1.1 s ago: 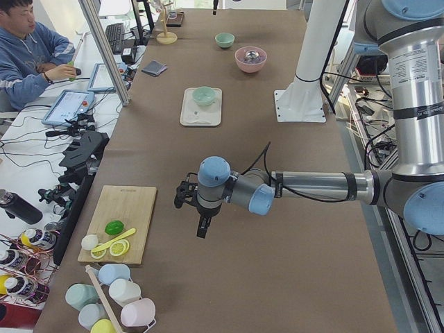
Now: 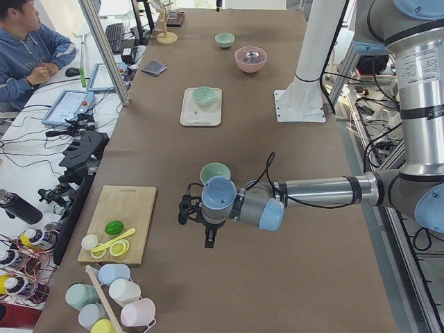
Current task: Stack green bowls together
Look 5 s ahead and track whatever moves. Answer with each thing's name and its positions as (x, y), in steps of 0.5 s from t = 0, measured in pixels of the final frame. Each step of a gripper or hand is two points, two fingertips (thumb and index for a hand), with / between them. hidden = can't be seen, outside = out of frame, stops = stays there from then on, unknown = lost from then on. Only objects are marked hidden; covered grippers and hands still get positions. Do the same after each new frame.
green bowl: (225, 40) (225, 40) (225, 40) (225, 40) (225, 40) (225, 40) (224, 40) (215, 42) (207, 43) (202, 53) (197, 63)
left gripper: (209, 248)/(210, 244) (208, 247)/(209, 243) (208, 246)/(208, 242) (207, 242)/(208, 239) (207, 239)/(207, 236) (207, 239)/(208, 236) (207, 238)/(208, 234) (206, 227)/(207, 224) (205, 217)/(206, 213) (209, 203)/(210, 200) (213, 189)/(214, 186)
right gripper: (218, 12)/(218, 10) (218, 12)/(218, 11) (219, 13)/(219, 12) (221, 21)/(221, 20) (223, 32)/(223, 29) (223, 35)/(223, 33) (222, 38)/(222, 35) (215, 38)/(215, 36) (209, 39)/(209, 37) (204, 48)/(204, 46) (200, 58)/(200, 56)
hand on the left: (46, 68)/(49, 71) (27, 65)/(30, 68) (9, 62)/(10, 65) outside outside outside outside outside outside outside outside
hand on the right: (46, 65)/(42, 67) (27, 57)/(26, 62) (9, 49)/(11, 56) outside outside outside outside outside outside outside outside

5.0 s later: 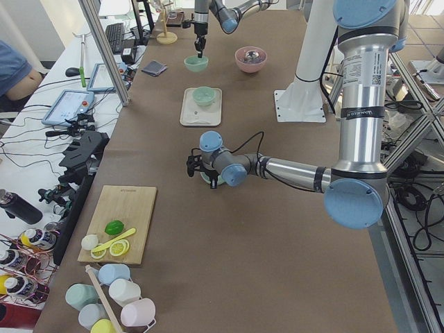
green bowl: (196, 64) (199, 73) (202, 82) (204, 88) (204, 91) stops
green bowl: (215, 175) (206, 150) (198, 126) (195, 108) (197, 97) (200, 88) (203, 85) (203, 89) stops
left gripper: (214, 189)/(214, 185) (206, 163)/(206, 160) (198, 138)/(198, 135) (196, 119)/(196, 116) (199, 107)/(199, 105) (202, 97)/(202, 94) (205, 95)/(205, 92) (194, 116)/(194, 113) (190, 143)/(191, 140) (193, 178)/(195, 175) (195, 213)/(199, 210)
right gripper: (200, 58)/(200, 56) (202, 67)/(203, 65) (205, 77)/(205, 74) (205, 76)/(206, 73) (203, 64)/(203, 62) (200, 54)/(200, 52) (197, 47)/(197, 44) (197, 42)/(197, 40) (198, 35)/(198, 33) (201, 25)/(202, 24) (205, 16)/(206, 14)
hand on the left: outside outside outside (18, 56)/(21, 60) (30, 62)/(34, 65) (45, 68)/(49, 72) (65, 77)/(69, 80) (66, 77)/(70, 80) (68, 77)/(71, 79) (70, 75)/(74, 77) (72, 73)/(76, 75)
hand on the right: outside outside outside (27, 57)/(32, 65) (34, 57)/(38, 65) (41, 60)/(44, 67) (50, 68)/(50, 74) stops

